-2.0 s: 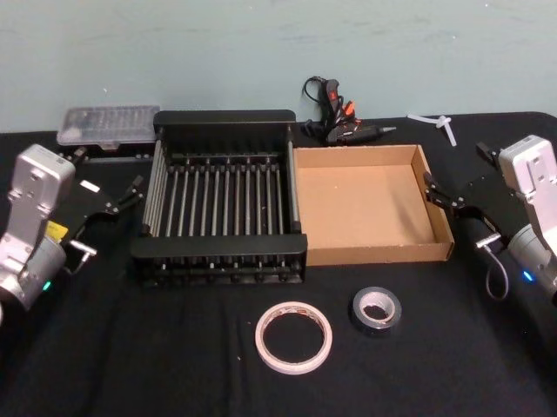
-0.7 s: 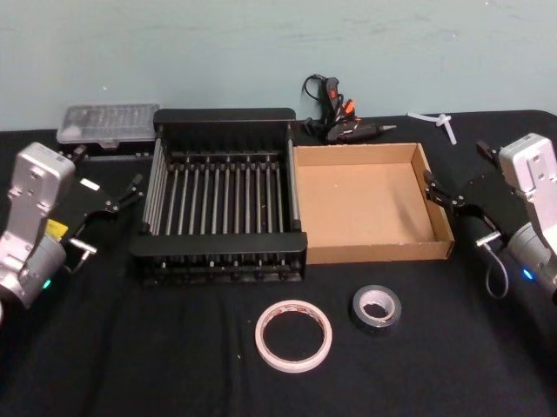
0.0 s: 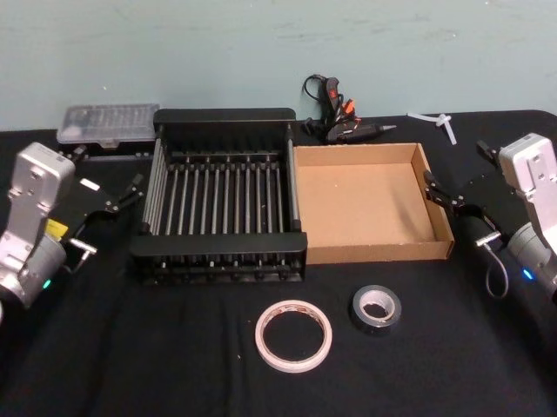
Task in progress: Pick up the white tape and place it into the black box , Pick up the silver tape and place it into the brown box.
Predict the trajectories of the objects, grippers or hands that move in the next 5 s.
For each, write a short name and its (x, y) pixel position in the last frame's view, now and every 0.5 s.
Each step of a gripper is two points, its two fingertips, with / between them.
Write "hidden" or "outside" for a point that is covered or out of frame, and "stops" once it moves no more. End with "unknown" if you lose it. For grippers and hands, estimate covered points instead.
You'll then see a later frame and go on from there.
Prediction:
robot's right gripper: (425, 168)/(474, 143) (425, 168)/(474, 143) (420, 169)/(469, 144) (407, 180)/(455, 157) (394, 212)/(440, 186) (385, 257)/(429, 228) (382, 290)/(425, 260) (374, 298)/(415, 268) (371, 294)/(413, 266) stops

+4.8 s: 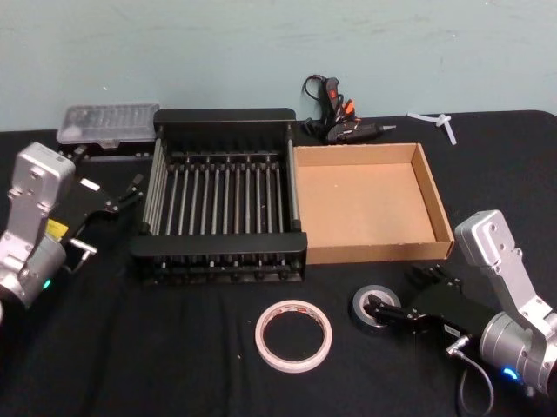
silver tape roll: (376, 310) (378, 308) (381, 307) (383, 305) (384, 285) (384, 264) (385, 244) (378, 203) (372, 175) (368, 179) (365, 189)
robot's right gripper: (368, 295)/(409, 267) (369, 295)/(410, 267) (374, 291)/(403, 271) (385, 284)/(395, 278) (388, 283)/(394, 279) (390, 264)/(396, 259) (393, 220)/(400, 215) (387, 176)/(394, 171) (381, 149)/(388, 145) (374, 153)/(380, 150) (372, 167)/(378, 164)

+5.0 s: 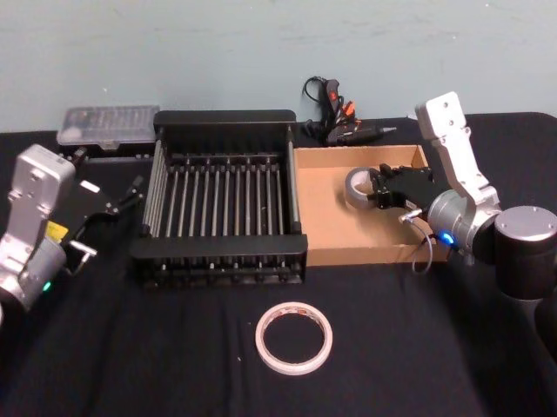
robot's right gripper: (372, 167)/(378, 164) (370, 167)/(380, 163) (359, 170)/(389, 158) (353, 173)/(395, 156) (353, 173)/(395, 156) (352, 172)/(395, 155) (353, 182)/(396, 161) (345, 238)/(384, 206) (328, 295)/(364, 257) (304, 319)/(338, 280) (292, 318)/(326, 280)

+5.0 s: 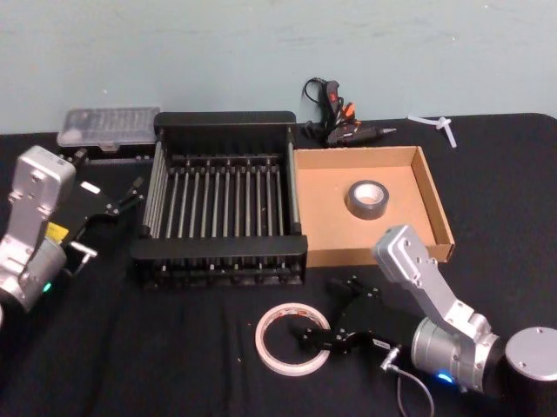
white tape roll: (293, 337) (293, 337) (293, 337) (293, 337) (293, 337) (293, 338) (292, 338) (295, 337) (300, 319) (292, 277) (268, 223)
robot's right gripper: (292, 318)/(326, 280) (283, 322)/(316, 283) (282, 324)/(315, 284) (282, 323)/(316, 284) (285, 318)/(311, 287) (294, 309)/(305, 297) (300, 306)/(303, 302) (301, 303)/(305, 298) (309, 287)/(312, 283) (303, 242)/(307, 238) (281, 189)/(285, 185)

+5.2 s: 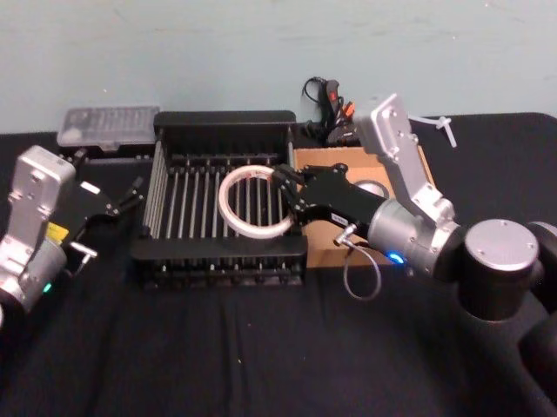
white tape roll: (257, 202) (245, 191) (232, 181) (237, 209) stops
robot's right gripper: (272, 169)/(276, 166) (254, 148)/(259, 146) (249, 153)/(254, 151) (246, 153)/(255, 148) (235, 158)/(263, 142) (229, 163)/(270, 139) (233, 159)/(275, 135) (277, 138)/(321, 117) (356, 129)/(404, 114) (382, 164)/(429, 150) (382, 175)/(429, 161)

